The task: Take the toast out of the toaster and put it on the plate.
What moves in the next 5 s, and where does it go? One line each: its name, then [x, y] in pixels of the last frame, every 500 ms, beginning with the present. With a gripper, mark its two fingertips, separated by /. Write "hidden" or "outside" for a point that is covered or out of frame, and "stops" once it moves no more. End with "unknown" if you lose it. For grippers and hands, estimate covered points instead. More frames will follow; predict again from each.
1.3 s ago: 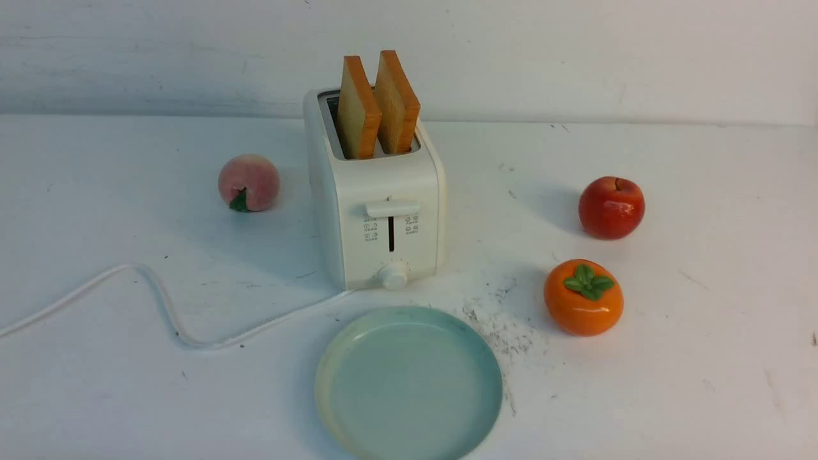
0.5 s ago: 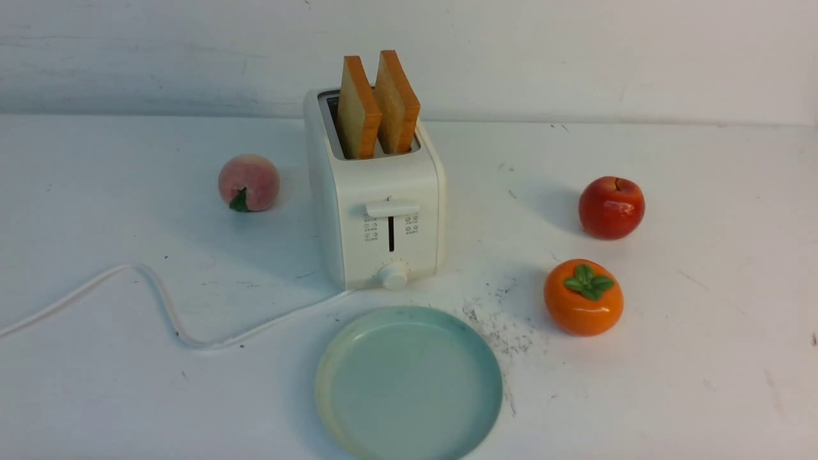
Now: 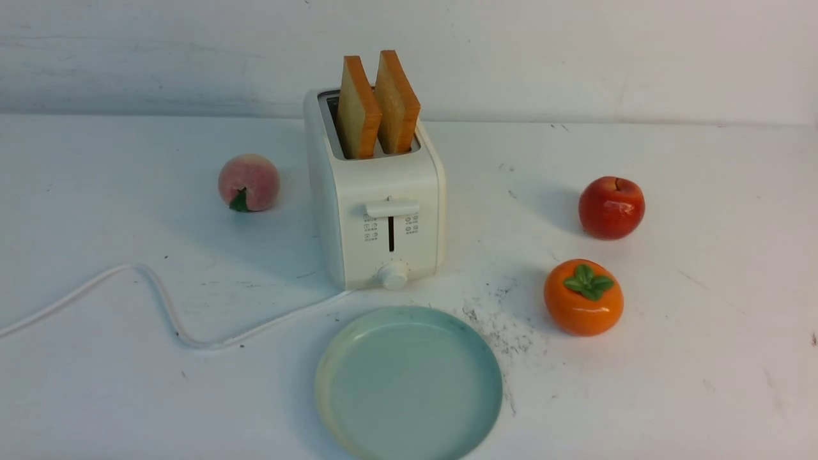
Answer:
robot's left gripper: outside outside outside outside outside/[52, 455] outside [136, 381]/[136, 381] [165, 388]/[165, 388] [167, 392]/[167, 392] [169, 398]/[170, 398] [172, 406]/[173, 405]
robot's right gripper: outside outside outside outside outside outside [603, 194]/[605, 194] [401, 93]/[402, 93] [435, 84]/[448, 82] [391, 91]/[435, 88] [395, 91]/[436, 87]

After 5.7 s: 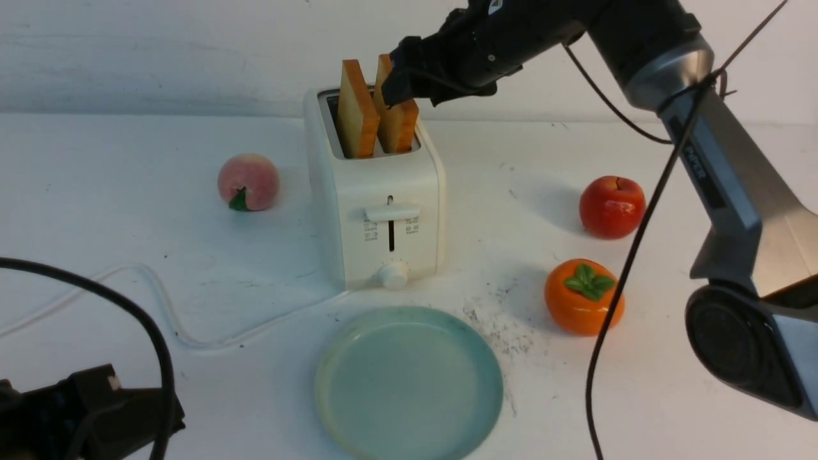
toast slice: [396, 106] [395, 106] [401, 105] [479, 5] [478, 197] [438, 320] [406, 372] [407, 392] stops
toast slice: [358, 111] [358, 111] [363, 110] [337, 109] stops
robot's left gripper: [174, 410]/[175, 409] [174, 411]/[176, 409] [175, 416]/[178, 413] [173, 416]/[178, 412] [172, 415]/[177, 411] [170, 411]/[175, 407] [168, 412]/[175, 407] [164, 415]/[172, 410] [164, 419]/[173, 414] [169, 433]/[178, 428] [190, 272]/[196, 266]
robot's right gripper: [389, 91]/[430, 89] [392, 108]/[432, 104] [408, 110]/[416, 109] outside outside [457, 321]/[465, 320] [433, 360]/[440, 360] [434, 375]/[460, 370] [507, 302]/[542, 280] [800, 265]/[809, 264] outside

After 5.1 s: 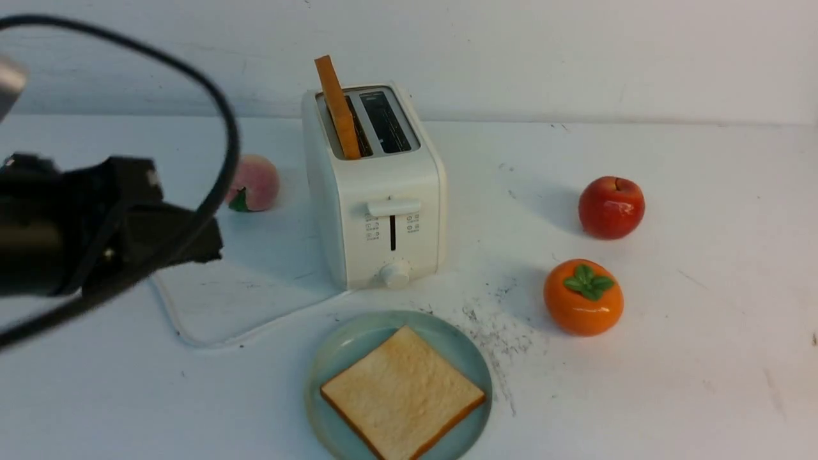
robot's left gripper: [218, 239]/[219, 238] [338, 150]/[338, 150] [330, 102]/[330, 102] [334, 91]/[373, 89] [313, 80]/[358, 82] [297, 68]/[342, 74] [313, 86]/[355, 95] [321, 107]/[349, 113] [325, 108]/[348, 113] [325, 108]/[348, 113] [331, 68]/[344, 70]

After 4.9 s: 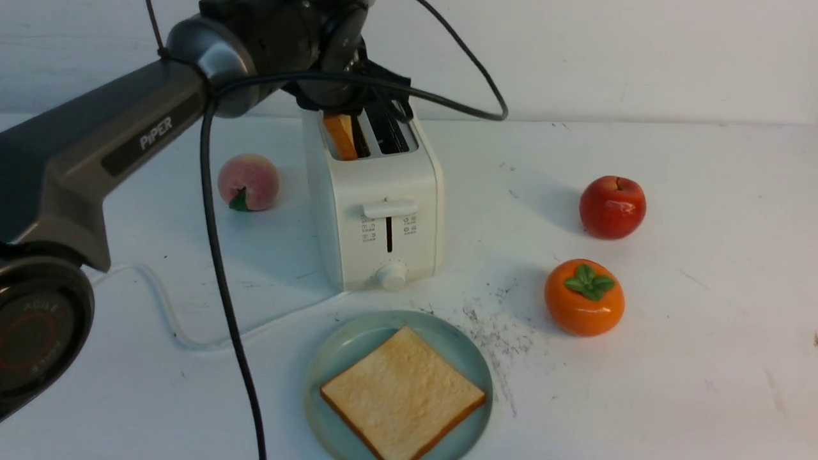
toast slice: [336, 110] [323, 45] [345, 212] [371, 322] [379, 359] [377, 363] [351, 331] [368, 346] [384, 367] stops
robot's left gripper: [333, 94]/[346, 96] outside [348, 191]/[365, 194] [394, 291]/[406, 302] [404, 334]/[416, 344] [388, 325]/[400, 335] [359, 293]/[371, 303] [383, 315]/[396, 325] [392, 317]/[445, 352] [432, 262]/[489, 285] [503, 229]/[503, 229]

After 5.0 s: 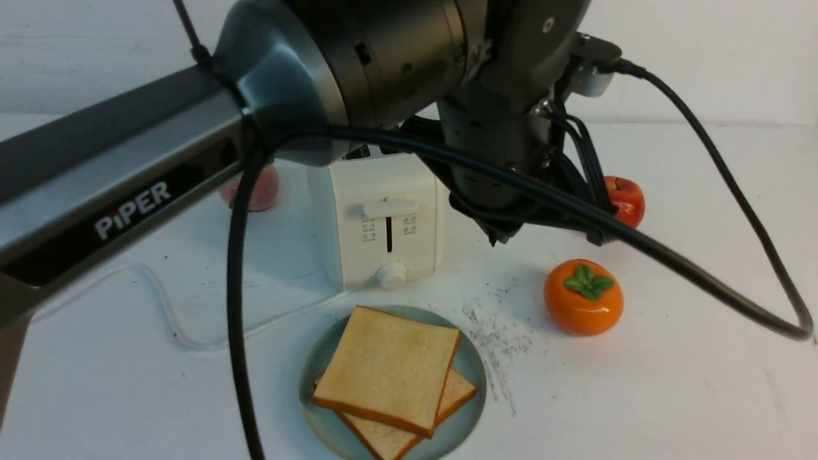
robot's left gripper: [503, 229]/[503, 229] [508, 234]/[508, 234] [508, 234]/[508, 234] [508, 234]/[508, 234] [509, 236]/[509, 236] [376, 72]/[376, 72] outside outside outside [45, 443]/[45, 443] [85, 438]/[87, 439]

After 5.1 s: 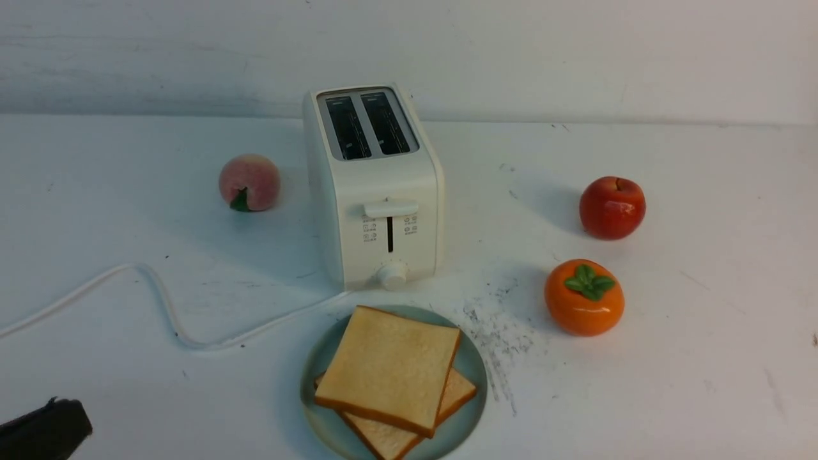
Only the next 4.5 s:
robot's left gripper: [75, 422]/[77, 422] outside outside stops

